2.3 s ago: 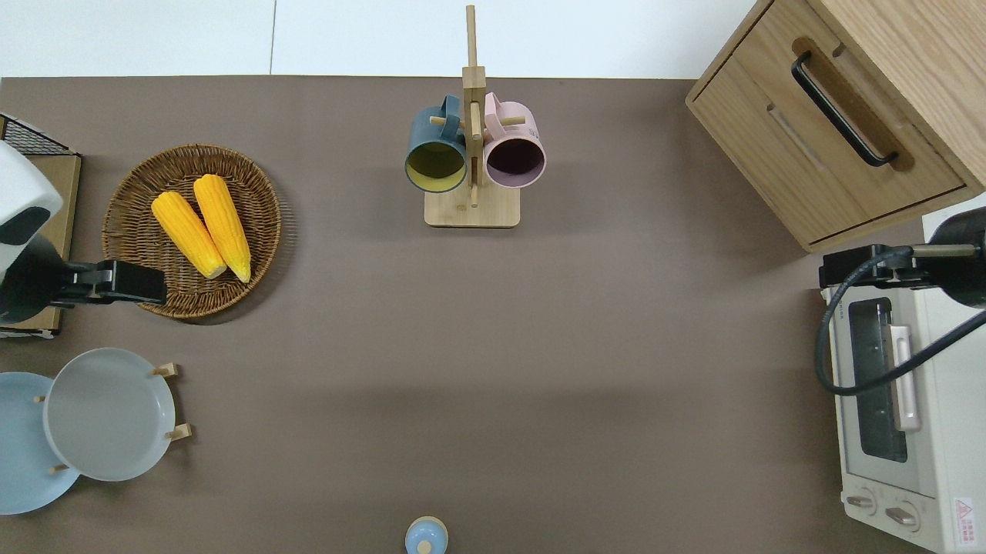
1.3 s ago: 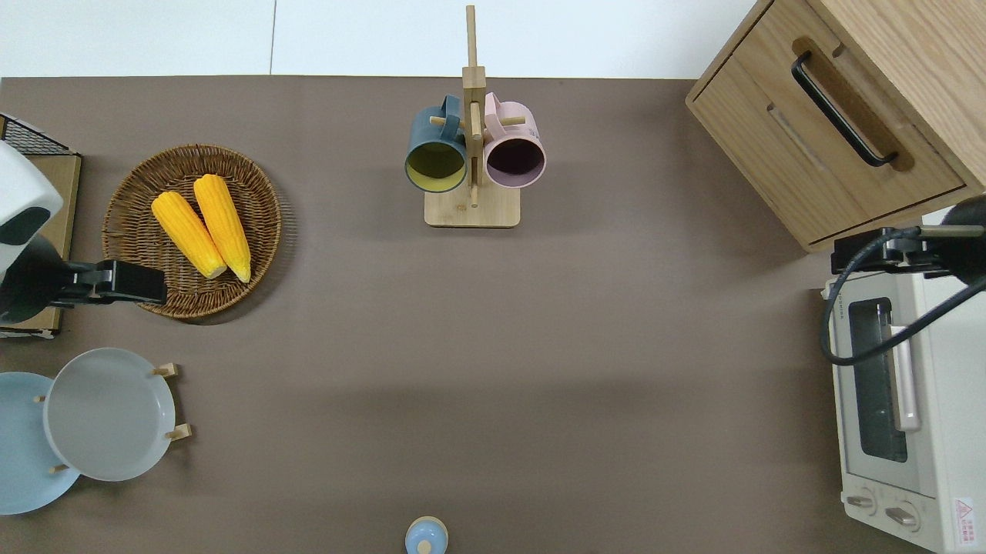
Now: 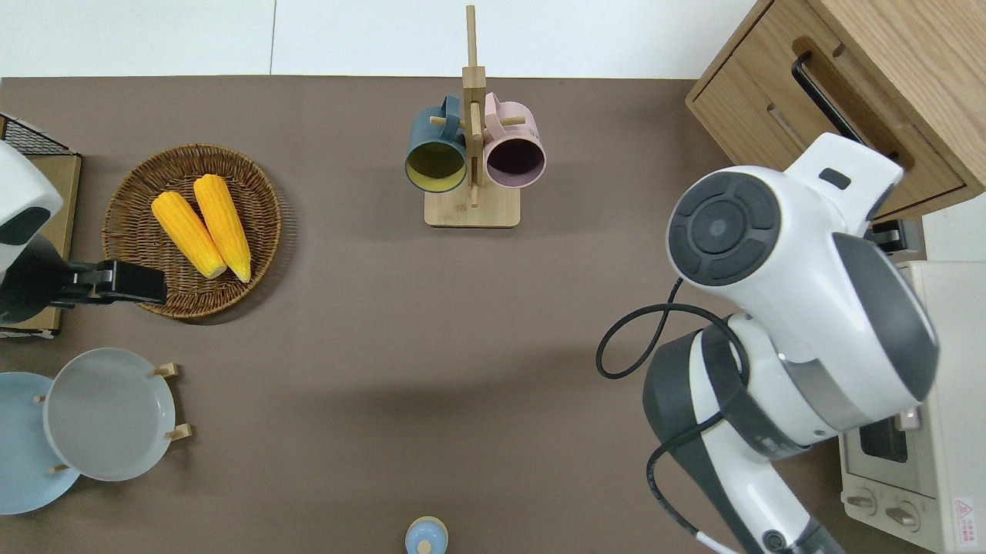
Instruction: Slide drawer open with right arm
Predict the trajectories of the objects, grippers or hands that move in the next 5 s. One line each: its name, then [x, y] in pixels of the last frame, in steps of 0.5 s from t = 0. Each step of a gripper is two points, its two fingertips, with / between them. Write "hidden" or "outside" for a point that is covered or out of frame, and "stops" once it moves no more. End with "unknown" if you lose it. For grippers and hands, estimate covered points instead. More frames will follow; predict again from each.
robot's right gripper: [886, 245]/[795, 260] [862, 231]/[785, 256] [854, 201]/[792, 234] [860, 173]/[803, 209] [888, 151]/[834, 189] [904, 126]/[853, 165] [903, 126]/[857, 159] [894, 130]/[865, 149] [884, 130]/[861, 145] [876, 132]/[860, 142] [873, 132]/[862, 139]

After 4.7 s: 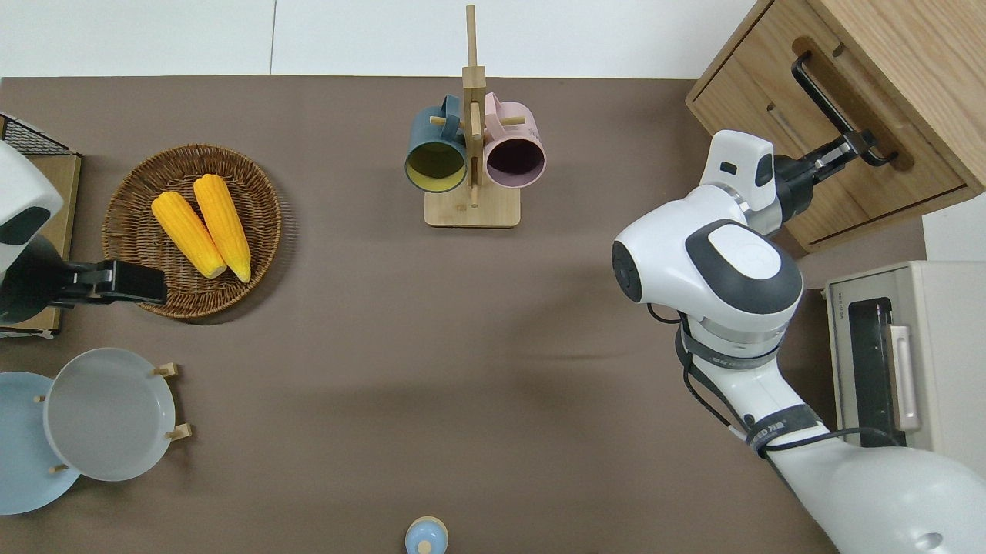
wooden drawer with black handle: [932, 52] [932, 52] [932, 52] [922, 59] [899, 75] [871, 94] [843, 113] [816, 131] [794, 147] [778, 161] [770, 166]
small green carton: hidden hidden hidden [884, 111] [869, 121] [841, 140] [814, 159] [786, 177] [765, 193] [748, 207] [741, 212]
robot's right gripper: [876, 132]/[862, 141] [873, 132]/[862, 139] [873, 132]/[862, 139] [863, 139]/[852, 145] [837, 159]/[826, 164] [803, 183]/[793, 188] [762, 211]/[752, 216] [741, 226]/[732, 231] [714, 245]/[705, 250] [701, 256]/[693, 261] [693, 264]/[684, 268]

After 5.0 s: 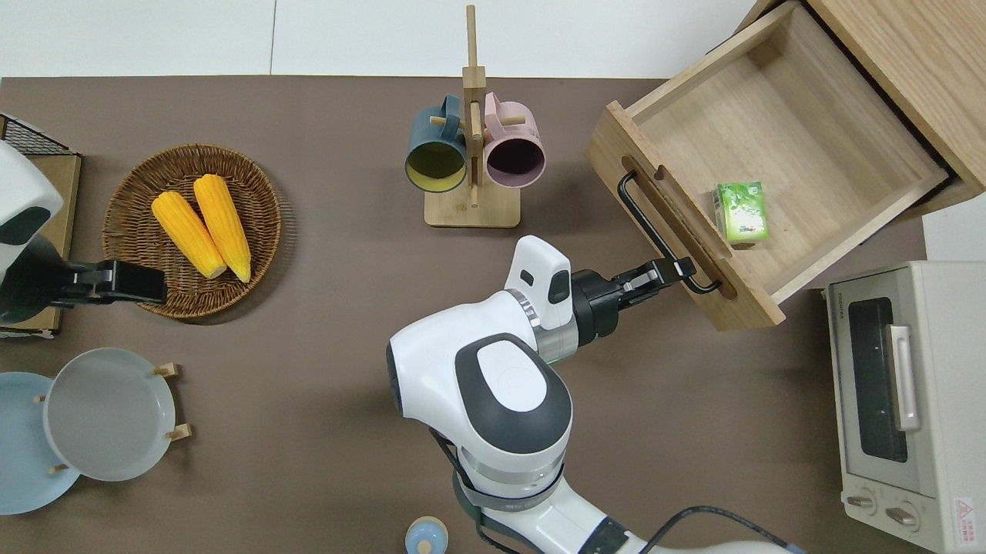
robot's right gripper: [693, 264]/[684, 268] [702, 255]/[662, 275] [704, 254]/[658, 277] [690, 263]/[644, 286] [673, 282]/[617, 305] [674, 303]/[607, 323] [736, 317]/[650, 332] [852, 320]/[748, 335] [922, 329]/[822, 338] [960, 325]/[869, 327] outside/[900, 307]

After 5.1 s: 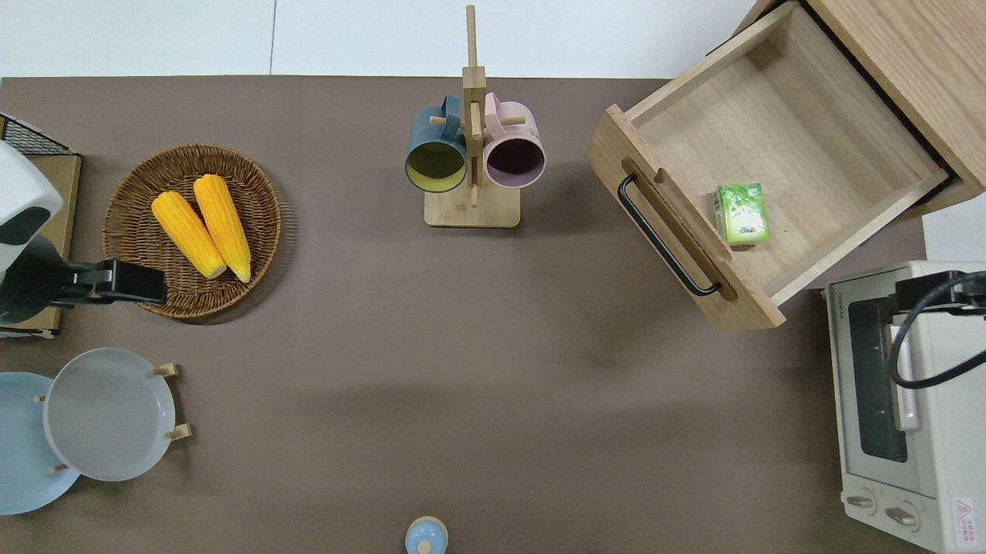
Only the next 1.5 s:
robot's right gripper: [984, 311]/[898, 306] [964, 302]/[876, 296] [934, 283]/[844, 275] [914, 271]/[824, 262]

